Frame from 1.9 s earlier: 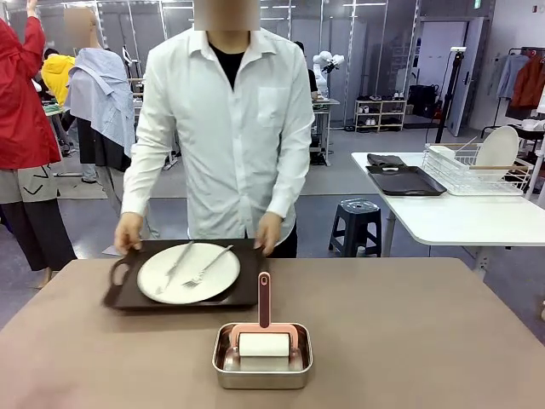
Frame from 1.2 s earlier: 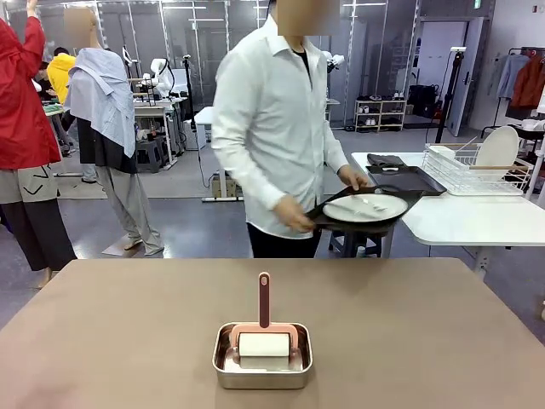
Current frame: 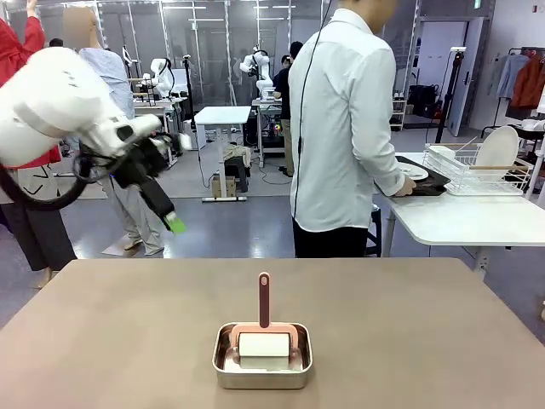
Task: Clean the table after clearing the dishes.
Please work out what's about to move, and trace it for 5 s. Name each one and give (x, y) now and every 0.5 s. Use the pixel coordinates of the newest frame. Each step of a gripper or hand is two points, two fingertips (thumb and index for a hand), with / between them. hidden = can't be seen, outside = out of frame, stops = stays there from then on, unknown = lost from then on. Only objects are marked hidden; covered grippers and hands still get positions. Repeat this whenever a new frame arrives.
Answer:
silver table knife: (398, 174) (400, 178) (400, 180) (401, 180) (400, 178) (399, 175) (413, 127) (406, 135) (396, 130) (400, 127) (408, 118)
dark gray dishcloth: (386, 160) (386, 160) (386, 160) (386, 160) (386, 155) (386, 147) (413, 135) (407, 138) (406, 124) (405, 129) (406, 123)
human hand on the left: (416, 184)/(410, 192) (404, 186)/(399, 193) (398, 191)/(392, 199) (406, 179)/(402, 187) (407, 175)/(402, 181) (405, 171)/(399, 177) (409, 130)/(409, 138) (400, 135)/(400, 143) (393, 132)/(395, 139) (392, 129)/(394, 136) (402, 122)/(404, 128)
human hand on the right: outside outside outside (382, 157)/(387, 156) outside outside (404, 128)/(410, 130) (399, 132)/(407, 131) (395, 118)/(404, 112) (393, 122)/(402, 120) (387, 119)/(395, 116)
robot's left gripper: (180, 231)/(175, 227) (179, 260)/(188, 243) (189, 263)/(197, 246) (238, 250)/(247, 231) (256, 257)/(264, 239) (263, 278)/(270, 262) (266, 296)/(273, 282) (263, 306)/(270, 292) (264, 310)/(267, 302) (265, 307)/(266, 305) (263, 301)/(263, 299)

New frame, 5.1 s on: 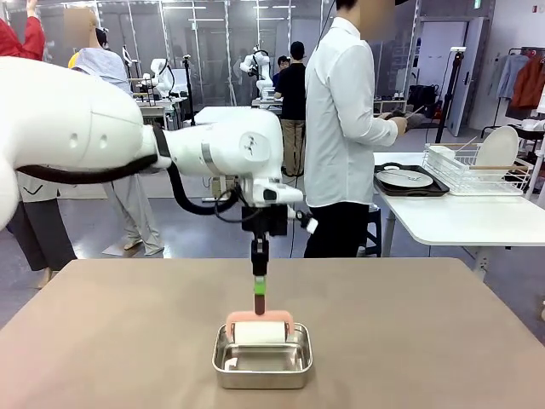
pink lint roller: (260, 318) (212, 254) (204, 278) (206, 281) (204, 281) (202, 294) (196, 298) (183, 298) (162, 297) (131, 295) (95, 292)
silver table knife: (410, 116) (398, 125) (409, 127) (444, 132) (444, 149) (443, 155) stops
silver fork: (402, 176) (402, 176) (402, 176) (402, 176) (402, 176) (404, 173) (411, 151) (411, 132) (408, 127) (403, 128) (403, 127)
dark gray dishcloth: (406, 121) (402, 124) (394, 117) (384, 134) (384, 137) (390, 141) (401, 140) (409, 141) (409, 137) (405, 136) (404, 138)
human hand on the left: (404, 120)/(406, 126) (394, 126)/(395, 134) (410, 127)/(411, 133) (447, 125)/(446, 133) (437, 144)/(433, 151) (400, 169)/(394, 174) (412, 146)/(410, 154) (410, 129)/(411, 135) (404, 127)/(405, 133) (399, 126)/(400, 133) (399, 128)/(400, 134)
human hand on the right: (386, 118)/(393, 114) (387, 119)/(395, 117) (381, 112)/(389, 107) outside outside outside (387, 132)/(393, 134) outside (402, 129)/(410, 129) (397, 127)/(405, 126) (395, 126)/(403, 127)
robot's left gripper: (260, 290)/(260, 287) (200, 224)/(195, 224) (199, 258)/(193, 261) (195, 259)/(190, 262) (193, 262)/(188, 265) (191, 274)/(186, 278) (182, 281)/(177, 285) (170, 283)/(165, 287) (148, 281)/(143, 285) (119, 279)/(114, 282) (82, 273)/(76, 276)

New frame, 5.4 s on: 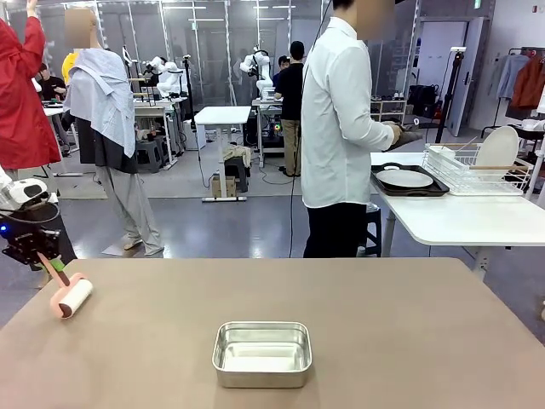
pink lint roller: (66, 290) (55, 254) (51, 235) (54, 241) (93, 211) (200, 183) (209, 254) (215, 240) (239, 289) (256, 325) (262, 329)
white plate: (404, 178) (404, 178) (404, 178) (404, 178) (404, 178) (404, 178) (404, 178) (400, 165) (404, 153) (407, 151) (419, 138)
silver fork: (404, 127) (404, 126) (409, 127) (422, 126) (448, 140) (447, 149) stops
dark gray dishcloth: (404, 139) (402, 138) (401, 135) (393, 135) (387, 139) (384, 141) (385, 141) (395, 142) (399, 143) (403, 148) (399, 126)
human hand on the left: (399, 129)/(399, 135) (398, 126)/(398, 133) (406, 126)/(406, 133) (421, 128)/(421, 135) (454, 130)/(451, 140) (454, 144)/(449, 153) (416, 177)/(411, 187) (400, 159)/(395, 166) (401, 150)/(395, 156) (404, 147)/(399, 154) (413, 139)/(407, 147)
human hand on the right: (393, 126)/(401, 127) (396, 127)/(404, 128) (396, 125)/(404, 125) outside outside outside (375, 135)/(381, 137) (383, 140)/(393, 138) (387, 141)/(395, 141) (384, 137)/(393, 139) (381, 126)/(389, 124)
robot's left gripper: (56, 267)/(48, 269) (47, 225)/(39, 225) (46, 221)/(38, 222) (47, 222)/(39, 222) (83, 195)/(77, 194) (190, 161)/(188, 158) (203, 226)/(207, 222) (206, 214)/(209, 209) (235, 259)/(238, 255) (258, 299)/(260, 295) (264, 304)/(265, 300)

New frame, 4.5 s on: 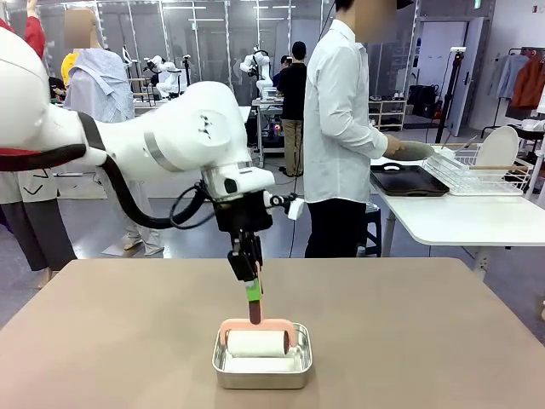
white plate: (407, 151) (419, 138) (476, 132) (487, 139) (487, 149) (487, 154) stops
dark gray dishcloth: (403, 148) (399, 126) (391, 134) (386, 140) (383, 147) (381, 155) (382, 161) stops
human hand on the left: (404, 147)/(399, 154) (413, 139)/(407, 147) (475, 120)/(471, 129) (482, 129)/(477, 139) (476, 145)/(470, 157) (415, 180)/(406, 191) (364, 202)/(354, 210) (346, 206)/(337, 212) (318, 211)/(310, 217) (244, 222)/(240, 229) (228, 230)/(226, 238)
human hand on the right: (384, 137)/(393, 139) (381, 126)/(389, 124) outside outside outside (375, 153)/(383, 155) (376, 151)/(384, 153) (371, 158)/(377, 161) (358, 175)/(363, 181) (336, 208)/(340, 216) (318, 234)/(322, 242)
robot's left gripper: (258, 299)/(260, 295) (264, 304)/(265, 300) (263, 307)/(264, 303) (264, 308)/(265, 295) (266, 298)/(266, 284) (264, 291)/(264, 274) (264, 292)/(264, 275) (262, 281)/(259, 266) (219, 205)/(209, 216) (105, 183)/(100, 212) (27, 212)/(23, 245)

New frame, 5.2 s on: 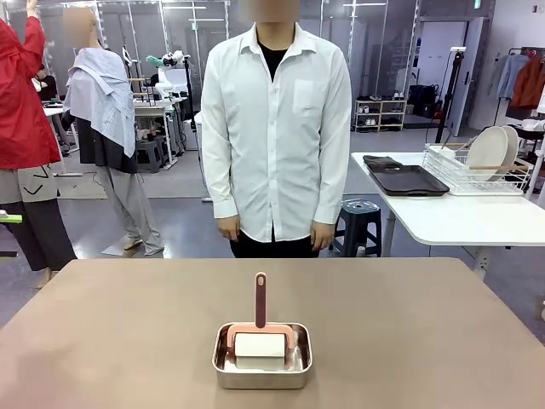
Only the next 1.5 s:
human hand on the left: (237, 233)/(235, 241) (225, 249)/(222, 258) (212, 251)/(209, 258) (211, 251)/(209, 259)
human hand on the right: (313, 242)/(316, 251) (328, 252)/(332, 261) (308, 252)/(311, 262) (303, 253)/(307, 262)

